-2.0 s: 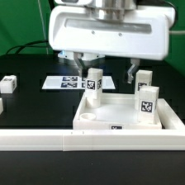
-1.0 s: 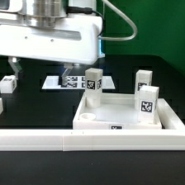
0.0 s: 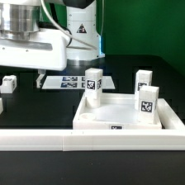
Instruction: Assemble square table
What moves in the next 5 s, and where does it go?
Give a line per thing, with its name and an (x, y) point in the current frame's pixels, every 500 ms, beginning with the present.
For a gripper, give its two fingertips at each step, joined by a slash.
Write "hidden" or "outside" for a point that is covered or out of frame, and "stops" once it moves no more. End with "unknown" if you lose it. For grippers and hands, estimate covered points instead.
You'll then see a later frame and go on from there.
white table leg with tags: (8, 84) (8, 84) (8, 84) (8, 84) (8, 84) (8, 84) (8, 84) (8, 84) (10, 84) (11, 84) (23, 79)
gripper: (2, 85)/(32, 87) outside/(17, 78) outside/(17, 77) outside/(17, 77) outside/(19, 78) outside/(19, 81) outside/(16, 79) outside/(20, 82) (2, 85)/(21, 84) (7, 85)/(17, 85) (16, 84)/(26, 83)

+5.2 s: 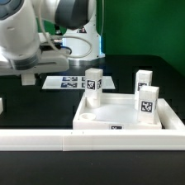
white table leg with tags: (29, 77) (32, 75) (35, 73) (34, 71) (34, 71) (49, 69) (60, 71) (72, 73) (69, 74) (74, 75) (80, 78)
gripper: (24, 77)/(35, 76) (24, 78)/(36, 78) (31, 78)/(43, 77) (29, 74)/(42, 73) (24, 75)/(36, 76) (44, 73)/(58, 73) (45, 75)/(59, 75) (64, 77)/(78, 77) (54, 75)/(68, 76) (70, 77)/(85, 77) (69, 79)/(85, 81)

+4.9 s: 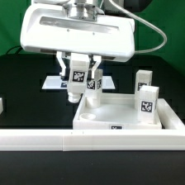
white table leg with tags: (78, 77) (86, 82) (92, 86) (86, 86) (82, 87) (92, 93) (90, 96) (86, 99) (86, 99) (89, 99) (90, 99)
gripper: (69, 79)/(85, 81) (70, 84)/(86, 86) (85, 88)/(101, 88) (78, 87)/(94, 88) (72, 89)/(87, 90) (86, 96)/(101, 96) (81, 98)/(96, 99) (77, 101)/(92, 102) (77, 101)/(92, 102) (71, 102)/(98, 103) (69, 97)/(103, 98)

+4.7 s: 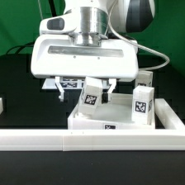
white table leg with tags: (90, 99) (90, 99) (89, 99) (90, 98) (90, 98) (87, 98) (87, 99) (87, 99) (91, 99) (95, 99) (98, 100)
white square tabletop with attached legs: (114, 111) (114, 111) (114, 111) (114, 111) (114, 111) (114, 111) (116, 111) (118, 111) (122, 110) (125, 110) (125, 111)
gripper: (68, 102)/(101, 103) (66, 92)/(101, 94) (68, 92)/(103, 91) (81, 95)/(115, 90) (70, 96)/(104, 92) (73, 97)/(99, 94) (79, 97)/(94, 95) (79, 97)/(95, 95) (88, 97)/(102, 97) (89, 96)/(99, 97) (97, 96)/(101, 98)

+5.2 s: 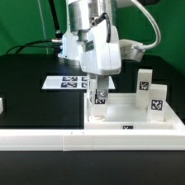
white table leg with tags: (98, 100) (98, 100) (98, 101) (96, 101) (93, 101) (92, 101) (94, 101) (96, 101) stops
gripper: (97, 96)/(102, 98) (91, 95)/(109, 98) (87, 96)/(116, 97) (85, 96)/(120, 95) (74, 96)/(109, 94) (82, 96)/(98, 95) (84, 96)/(99, 96) (89, 96)/(101, 96) (92, 95)/(99, 97) (87, 95)/(105, 97) (77, 96)/(109, 96)

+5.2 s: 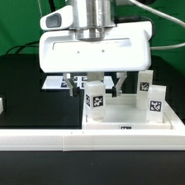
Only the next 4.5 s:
gripper: (79, 96)/(113, 96) (81, 96)/(115, 94) (87, 96)/(106, 94) (89, 96)/(104, 95) (89, 96)/(105, 96) (91, 95)/(102, 97) (92, 95)/(100, 97) (76, 94)/(107, 97) (73, 95)/(108, 96) (73, 96)/(107, 94)

